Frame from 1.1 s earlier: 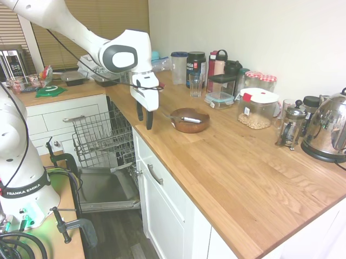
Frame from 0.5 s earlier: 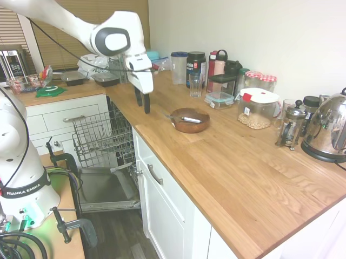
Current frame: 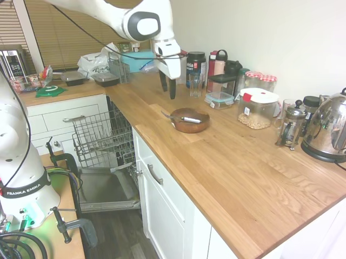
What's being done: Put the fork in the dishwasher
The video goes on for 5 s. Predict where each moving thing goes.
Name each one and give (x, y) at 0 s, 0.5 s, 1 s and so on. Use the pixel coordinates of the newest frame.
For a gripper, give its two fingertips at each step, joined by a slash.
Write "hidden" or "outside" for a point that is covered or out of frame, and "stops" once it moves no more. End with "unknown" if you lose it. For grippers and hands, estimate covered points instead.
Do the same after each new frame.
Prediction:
silver fork: (182, 118) (182, 118) (182, 118) (182, 118) (182, 118) (183, 114) (175, 97) (120, 75) (79, 76) (81, 86) (85, 92)
black two-finger gripper: (172, 99)/(165, 91) (182, 120)/(176, 111) (181, 122)/(178, 113) (182, 122)/(180, 117) (182, 122)/(181, 119) (183, 119)/(182, 116) (176, 102)/(175, 99) (123, 78)/(122, 76) (82, 80)/(80, 77) (83, 89)/(81, 87) (87, 95)/(85, 93)

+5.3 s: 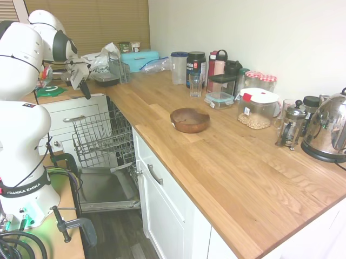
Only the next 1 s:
silver fork: (88, 96) (99, 144) (99, 144)
black two-finger gripper: (89, 99)/(87, 97) (89, 97)/(91, 95) (90, 69)/(92, 65)

